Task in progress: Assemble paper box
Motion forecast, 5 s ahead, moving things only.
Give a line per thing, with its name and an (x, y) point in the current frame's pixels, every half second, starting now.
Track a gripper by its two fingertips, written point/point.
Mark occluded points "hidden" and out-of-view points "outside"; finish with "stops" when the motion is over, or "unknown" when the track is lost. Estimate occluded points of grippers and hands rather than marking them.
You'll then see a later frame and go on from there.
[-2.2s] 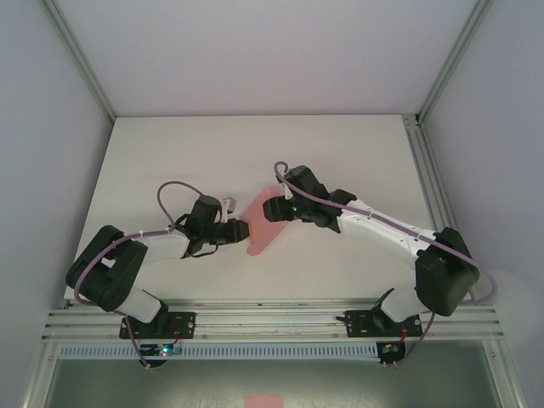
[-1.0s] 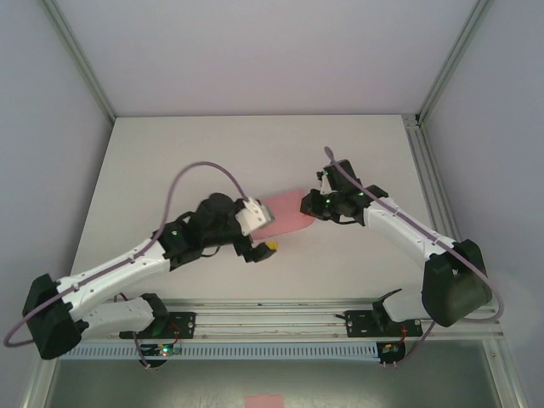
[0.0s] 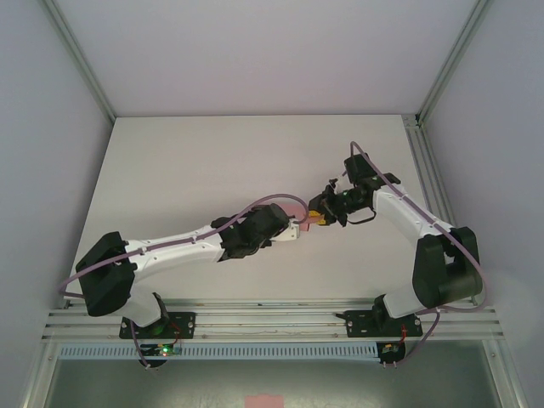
pink paper box: (282, 218) (280, 217) (276, 230) (274, 232) (273, 230) (272, 228) stops
robot's left gripper: (270, 212)/(271, 226) (268, 218)/(269, 230) (263, 232)/(265, 242) (263, 234)/(265, 244) (262, 231)/(265, 242) (261, 228)/(265, 238) (262, 225)/(267, 236) (266, 212)/(276, 230) (255, 198)/(270, 218) (238, 212)/(250, 226) (248, 215)/(249, 215)
robot's right gripper: (305, 214)/(307, 218) (314, 192)/(327, 200) (297, 211)/(310, 198) (296, 218)/(303, 210) (299, 218)/(300, 218) (295, 212)/(295, 212) (297, 215)/(297, 215) stops

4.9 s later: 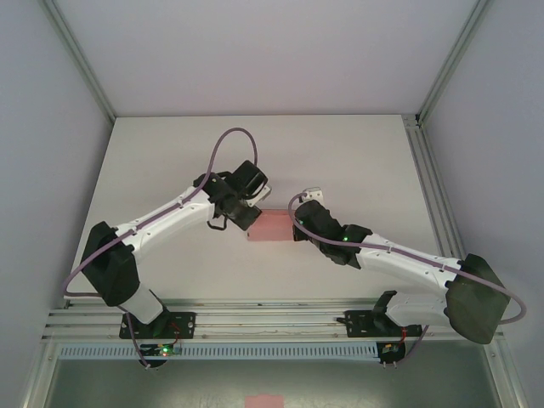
pink paper box: (274, 225) (274, 222) (274, 221) (275, 223) (278, 226) (280, 227) (282, 228) (284, 229) (284, 229) (285, 227) (288, 225)
robot's left gripper: (248, 216)/(248, 216) (252, 209)/(252, 209) (251, 206)/(252, 206) (252, 210)/(252, 210) (256, 213)/(256, 213) (259, 214)/(259, 214) (259, 216)/(260, 216) (247, 226)/(266, 232) (238, 223)/(263, 217) (258, 227)/(265, 224) (267, 222)/(267, 222)
robot's right gripper: (300, 216)/(300, 216) (299, 217)/(299, 217) (299, 216)/(299, 216) (299, 220)/(299, 220) (294, 228)/(303, 224) (298, 204)/(323, 208) (299, 218)/(313, 223) (304, 220)/(310, 222) (304, 219)/(309, 222) (306, 220)/(310, 222) (312, 222)/(315, 223)

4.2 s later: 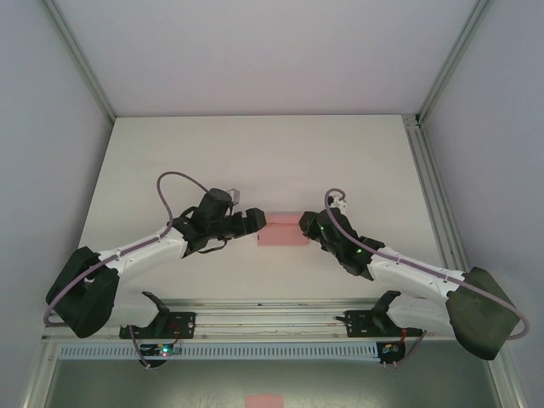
pink paper box: (284, 229) (286, 226) (289, 224) (292, 222) (292, 220) (292, 218) (290, 216) stops
robot's left gripper: (246, 228)/(266, 222) (263, 225)/(263, 225) (269, 222)/(269, 222) (263, 222)/(273, 219) (235, 199)/(263, 196) (177, 220)/(209, 213) (169, 220)/(202, 212) (167, 219)/(200, 211) (163, 206)/(195, 199) (156, 195)/(188, 190) (162, 190)/(193, 189)
robot's right gripper: (305, 219)/(309, 221) (308, 221)/(312, 223) (315, 226)/(318, 226) (321, 227)/(337, 227) (287, 229)/(303, 201) (287, 227)/(289, 203) (283, 210)/(283, 201) (288, 236)/(287, 208) (323, 190)/(353, 173) (353, 195)/(385, 193) (349, 194)/(378, 191)

